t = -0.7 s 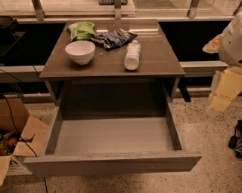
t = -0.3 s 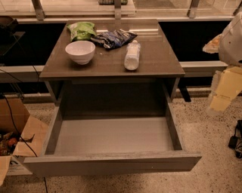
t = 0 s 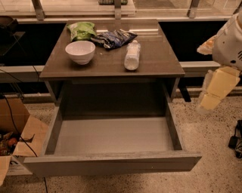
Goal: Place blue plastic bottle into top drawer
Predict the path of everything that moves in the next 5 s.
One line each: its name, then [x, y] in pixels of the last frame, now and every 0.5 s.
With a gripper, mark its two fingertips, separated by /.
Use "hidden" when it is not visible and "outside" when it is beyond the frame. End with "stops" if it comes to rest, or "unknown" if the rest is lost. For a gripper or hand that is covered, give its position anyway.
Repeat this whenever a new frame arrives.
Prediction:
clear plastic bottle with blue label: [132, 55] [132, 55] [132, 55] [132, 55] [132, 55] [132, 55] [132, 55] [132, 55] [132, 55] [130, 52] [126, 47]
robot gripper: [202, 111]/[198, 51] [175, 103]/[177, 49] [161, 95]/[166, 46] [153, 86]/[160, 42] [149, 83]/[158, 42] [137, 78]/[149, 44] [126, 72]/[141, 45] [122, 70]/[137, 45] [118, 68]/[133, 45] [117, 65]/[130, 46] [118, 61]/[126, 50]

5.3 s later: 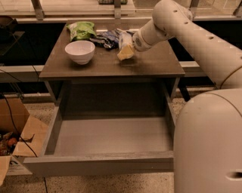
clear plastic bottle with blue label: [126, 44] [124, 42] [127, 45] [134, 54] [138, 54] [140, 49] [136, 59] [122, 92] [114, 121] [115, 125] [117, 124]
robot gripper: [119, 57]/[125, 49] [123, 55]/[127, 46] [127, 59]/[131, 49] [134, 69]/[138, 57] [139, 71]/[144, 59] [143, 70]/[150, 58] [143, 82]/[150, 67] [136, 112]/[141, 93] [129, 138]/[132, 118] [128, 139]/[131, 122] [128, 136]/[130, 123]

